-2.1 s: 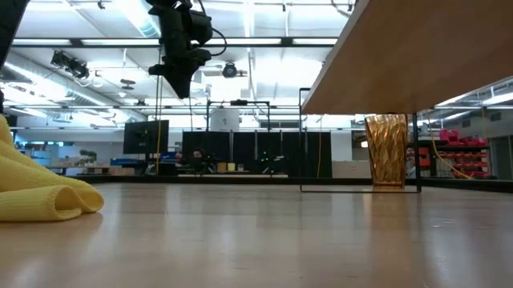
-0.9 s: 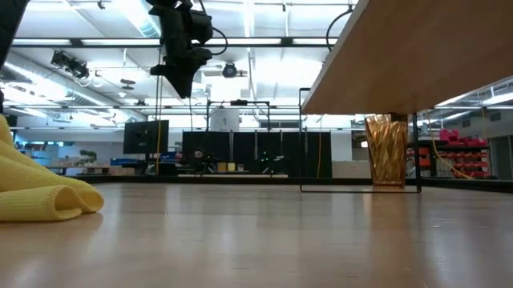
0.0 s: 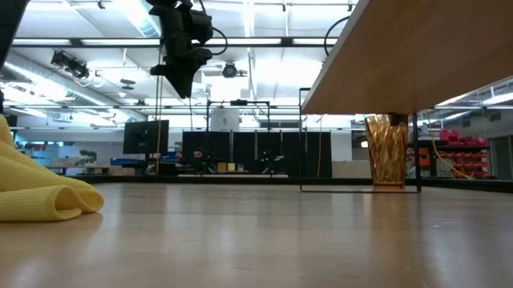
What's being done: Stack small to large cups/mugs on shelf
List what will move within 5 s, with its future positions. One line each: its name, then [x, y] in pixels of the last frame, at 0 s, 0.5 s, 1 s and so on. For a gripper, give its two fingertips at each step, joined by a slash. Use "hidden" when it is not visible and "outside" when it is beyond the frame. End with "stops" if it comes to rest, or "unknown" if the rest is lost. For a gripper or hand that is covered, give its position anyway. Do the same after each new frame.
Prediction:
gold textured cup: [387, 150] [384, 152] [374, 99] [357, 53] [339, 10] [370, 6] hidden hidden hidden hidden hidden
robot's right gripper: [394, 125]/[399, 125] [395, 124]/[395, 124] [391, 82]/[391, 82] [361, 17]/[362, 17] outside outside [405, 4]/[405, 4] [410, 15]/[410, 16] [412, 13]/[414, 16] [410, 10]/[415, 15] [403, 4]/[410, 13]

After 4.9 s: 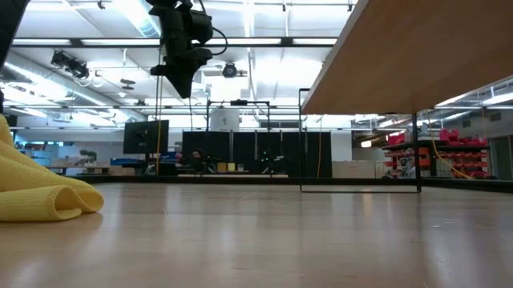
robot's left gripper: [184, 99]/[187, 98] [186, 102]/[190, 101] [186, 107]/[190, 106] [187, 106]/[190, 105] [188, 106]/[192, 105] [191, 104]/[195, 103] [191, 104]/[196, 103] [191, 104]/[196, 103] [196, 101]/[201, 99] [209, 35]/[213, 31] outside
robot's right gripper: [405, 5]/[411, 14] outside/[402, 8] [389, 3]/[395, 12] outside/[399, 9] outside outside outside outside outside outside outside

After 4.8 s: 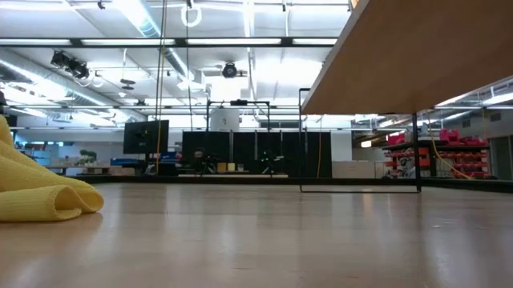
robot's left gripper: outside outside outside outside outside outside outside [115, 12]/[107, 2] [115, 64]/[108, 57] [115, 69]/[107, 64] [114, 70]/[107, 65]
robot's right gripper: outside outside outside outside outside outside outside outside outside [498, 2]/[495, 4] [498, 1]/[494, 4]

